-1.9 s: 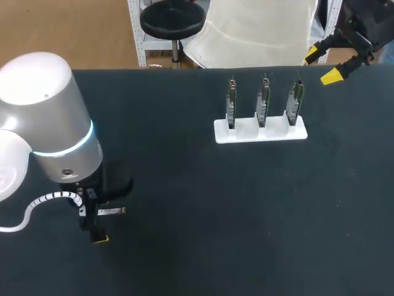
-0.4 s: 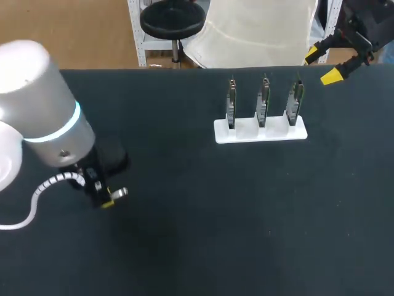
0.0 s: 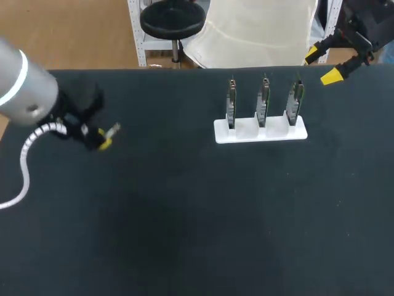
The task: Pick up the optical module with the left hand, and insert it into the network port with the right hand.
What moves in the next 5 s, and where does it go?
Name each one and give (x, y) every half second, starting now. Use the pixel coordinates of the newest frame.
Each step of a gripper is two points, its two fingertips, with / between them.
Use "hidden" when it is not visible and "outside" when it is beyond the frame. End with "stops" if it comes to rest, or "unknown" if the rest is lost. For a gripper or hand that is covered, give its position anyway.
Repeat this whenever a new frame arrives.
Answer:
silver optical module: (108, 134) (140, 66) (190, 40) (235, 31) (259, 38) (283, 45) (303, 51) (308, 56) (307, 58) stops
robot's left gripper: (104, 141)/(106, 145) (137, 71)/(140, 75) (188, 42)/(191, 47) (233, 34)/(235, 38) (267, 37)/(269, 41) (289, 48)/(290, 52) (303, 53)/(304, 57) (306, 59)/(307, 63) stops

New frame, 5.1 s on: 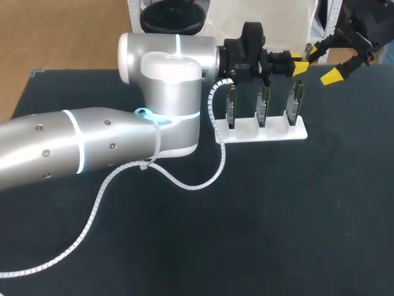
robot's left gripper: (304, 61)/(306, 65) (304, 62)/(305, 65) (303, 62)/(305, 65) (303, 62)/(305, 65) (303, 62)/(305, 65) (303, 62)/(305, 65) (303, 62)/(305, 65) (301, 56)/(307, 73) (297, 56)/(306, 82) (293, 60)/(301, 86) (292, 65)/(300, 91)
robot's right gripper: (321, 81)/(306, 62) (321, 81)/(306, 62) (322, 62)/(308, 41) (317, 58)/(303, 35) (310, 60)/(297, 37) (305, 54)/(299, 42) (303, 51)/(301, 47) stops

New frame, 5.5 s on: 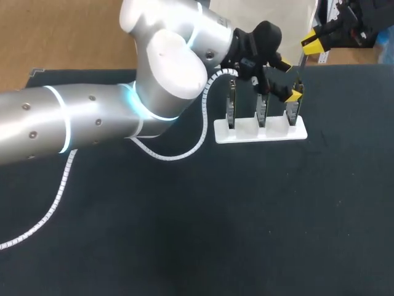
silver optical module: (303, 60) (304, 60) (304, 60) (304, 61) (302, 68) (300, 72) stops
robot's right gripper: (303, 50)/(302, 46) (304, 50)/(302, 46) (304, 50)/(303, 46) (305, 50)/(303, 47) (302, 59)/(300, 55) (301, 62)/(299, 59) stops

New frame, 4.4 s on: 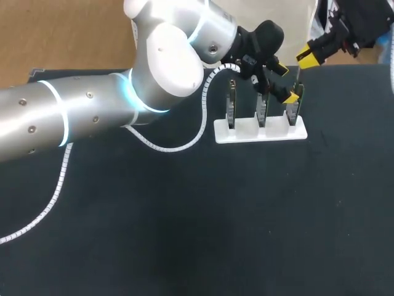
silver optical module: (299, 73) (300, 72) (300, 75) (300, 76) (300, 77) (300, 79) (299, 83) (298, 87) (297, 91) (296, 93) (295, 94)
robot's right gripper: (299, 64)/(297, 61) (300, 64)/(299, 60) (300, 67)/(299, 64) (301, 70)/(298, 63) (309, 69)/(299, 48) (303, 57)/(300, 50) (300, 59)/(300, 59) (300, 68)/(300, 67) (299, 72)/(299, 72) (299, 75)/(299, 75) (298, 77)/(298, 77)

